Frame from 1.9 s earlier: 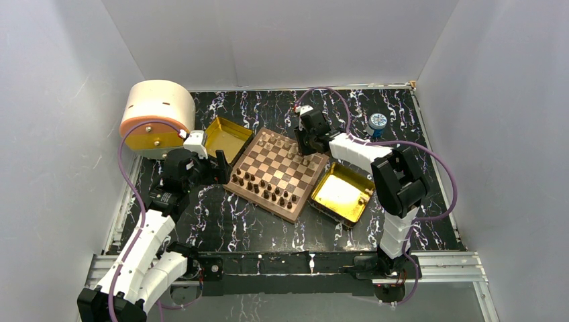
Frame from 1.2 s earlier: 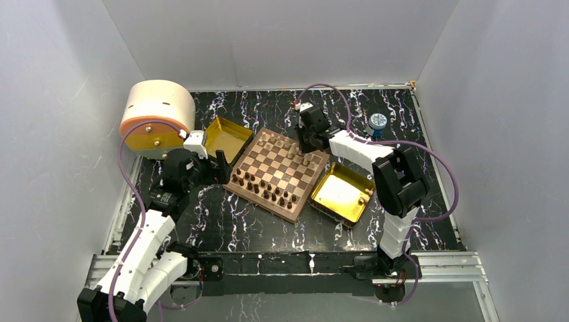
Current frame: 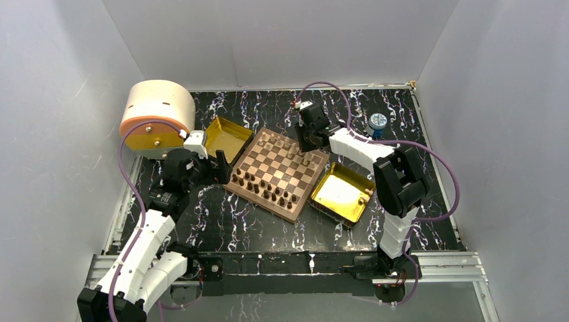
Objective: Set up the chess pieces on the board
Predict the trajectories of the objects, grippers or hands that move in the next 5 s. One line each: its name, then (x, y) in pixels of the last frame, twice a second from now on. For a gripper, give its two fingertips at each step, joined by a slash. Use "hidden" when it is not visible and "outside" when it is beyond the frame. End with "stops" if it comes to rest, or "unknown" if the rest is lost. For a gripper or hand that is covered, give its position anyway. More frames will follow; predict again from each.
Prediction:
robot's right gripper: (301, 147)/(306, 146) (307, 146)/(314, 144) (332, 155)/(342, 156) (347, 178)/(354, 177) (356, 189)/(362, 185) (356, 194)/(362, 190) (359, 197)/(364, 192) (360, 196)/(364, 192) (361, 195)/(364, 193) (359, 189)/(361, 187) (355, 177)/(357, 175)

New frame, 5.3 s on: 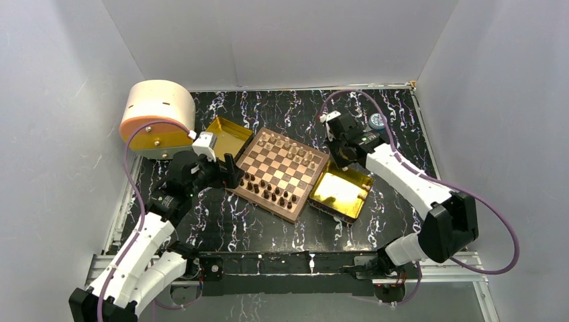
light wooden chess piece: hidden hidden (280, 142) (273, 149) (274, 159) (277, 163) (303, 152) (321, 152) stops
robot's left gripper: (221, 168)/(244, 171) (254, 156)/(267, 156) (270, 148)/(279, 150) (275, 151)/(279, 152) (275, 163)/(276, 166) (270, 162)/(277, 170) (252, 163)/(269, 174) (227, 162)/(250, 172) (223, 162)/(247, 172) stops
robot's right gripper: (340, 162)/(342, 160) (298, 143)/(300, 143) (281, 139)/(283, 140) (273, 142)/(275, 143) (275, 159)/(276, 159) (279, 160)/(281, 159) (306, 145)/(309, 144) (322, 151)/(324, 151) (321, 153)/(323, 152) stops

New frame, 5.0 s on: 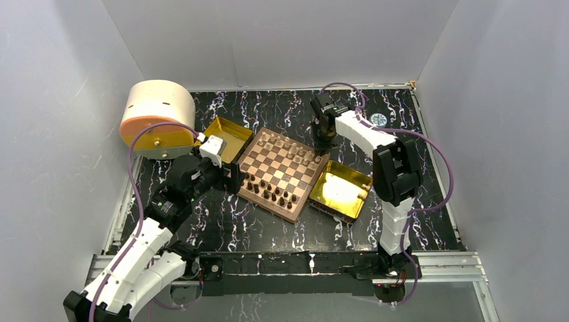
robot's right gripper: (317, 154)/(320, 154) (317, 155)/(319, 155) (316, 155)/(320, 155) (316, 155)/(323, 155) (316, 151)/(324, 151) (340, 165)/(346, 164) (345, 184)/(352, 181) (352, 195)/(359, 191) (356, 196)/(362, 192) stops

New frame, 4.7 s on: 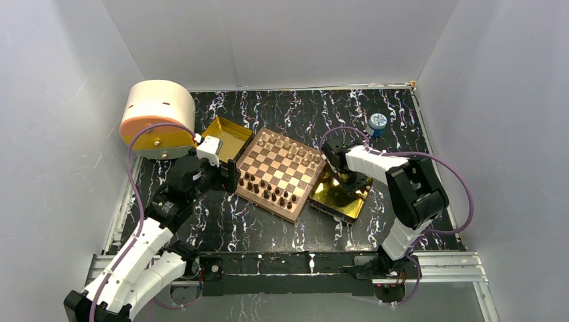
light wooden pawn: (360, 195) (359, 191) (359, 189) hidden hidden hidden (276, 154) (276, 163) (282, 164) hidden hidden
robot's left gripper: (215, 164)/(240, 172) (215, 164)/(240, 172) (215, 164)/(240, 172) (226, 164)/(249, 171) (258, 154)/(271, 158) (272, 151)/(281, 154) (277, 153)/(279, 155) (276, 164)/(277, 167) (269, 164)/(278, 175) (238, 162)/(258, 175) (207, 157)/(234, 166)
robot's right gripper: (357, 196)/(362, 192) (359, 194)/(362, 192) (358, 188)/(360, 186) (337, 168)/(339, 167) (299, 147)/(301, 148) (282, 144)/(283, 144) (275, 148)/(277, 149) (277, 161)/(278, 161) (284, 161)/(285, 161) (288, 141)/(289, 141) (276, 147)/(278, 147)

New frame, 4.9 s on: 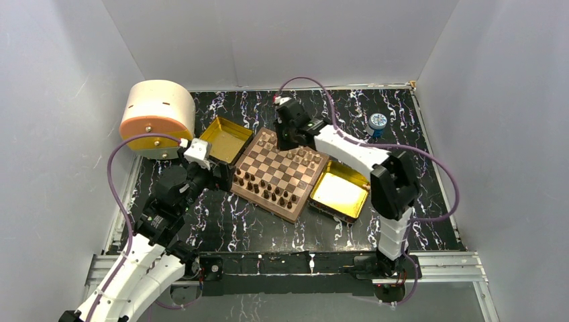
robot's right gripper: (279, 147)/(281, 146) (277, 150)/(278, 149) (277, 150)/(279, 149) (277, 148)/(279, 147) (277, 147)/(278, 146) (276, 146)/(278, 146) (275, 146)/(277, 145) (274, 148)/(279, 146) (282, 148)/(288, 146) (325, 157)/(330, 154) (350, 180)/(353, 177)

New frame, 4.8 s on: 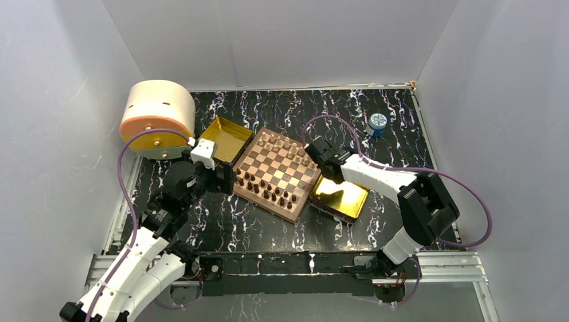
robot's right gripper: (346, 175)/(349, 172) (356, 186)/(359, 183) (361, 188)/(364, 185) (362, 187)/(365, 183) (362, 187)/(364, 183) (363, 186)/(364, 184) (363, 185)/(365, 182) (364, 187)/(367, 182) (365, 185)/(366, 182) (361, 184)/(362, 182) (354, 180)/(355, 179)

